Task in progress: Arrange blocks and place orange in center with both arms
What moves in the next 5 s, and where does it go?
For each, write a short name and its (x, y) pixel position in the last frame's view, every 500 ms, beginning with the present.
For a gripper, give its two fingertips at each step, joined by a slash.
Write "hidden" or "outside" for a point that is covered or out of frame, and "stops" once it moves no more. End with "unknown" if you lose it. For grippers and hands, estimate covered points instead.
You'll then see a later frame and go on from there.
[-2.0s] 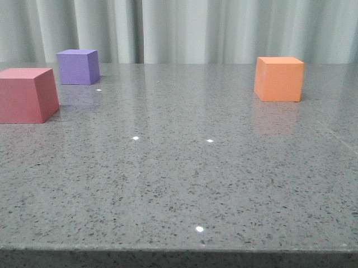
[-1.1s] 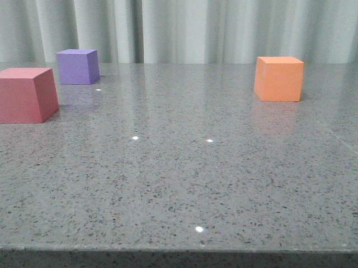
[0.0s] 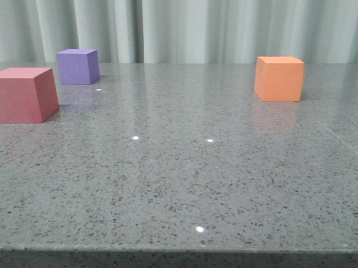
orange block: (279, 79) (279, 79) (279, 79) (280, 78) (252, 72) (181, 59) (154, 73) (153, 79) stops
right gripper: outside outside (275, 28)/(333, 35) (260, 55)/(309, 57) (233, 67)/(276, 64) (161, 53)/(203, 54) (133, 66)/(174, 68) (127, 64)/(177, 70) (173, 8)/(225, 12) outside outside

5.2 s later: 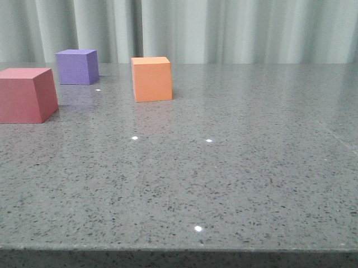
left gripper: outside outside outside outside outside outside outside outside outside (121, 16)/(181, 12) (124, 43)/(181, 41)

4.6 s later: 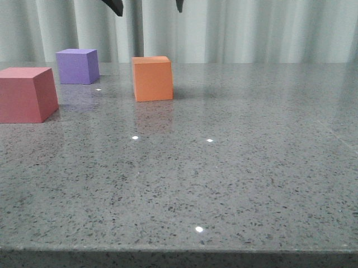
orange block: (153, 79) (153, 79) (153, 79) (147, 56) (87, 9) (41, 19) (48, 62) (53, 76) stops
left gripper: (121, 16)/(181, 12) (125, 50)/(182, 48) (128, 85)/(181, 85) (128, 63)/(168, 66) outside (10, 32)/(58, 34) (25, 71)/(71, 73) (26, 81)/(84, 83) outside outside outside

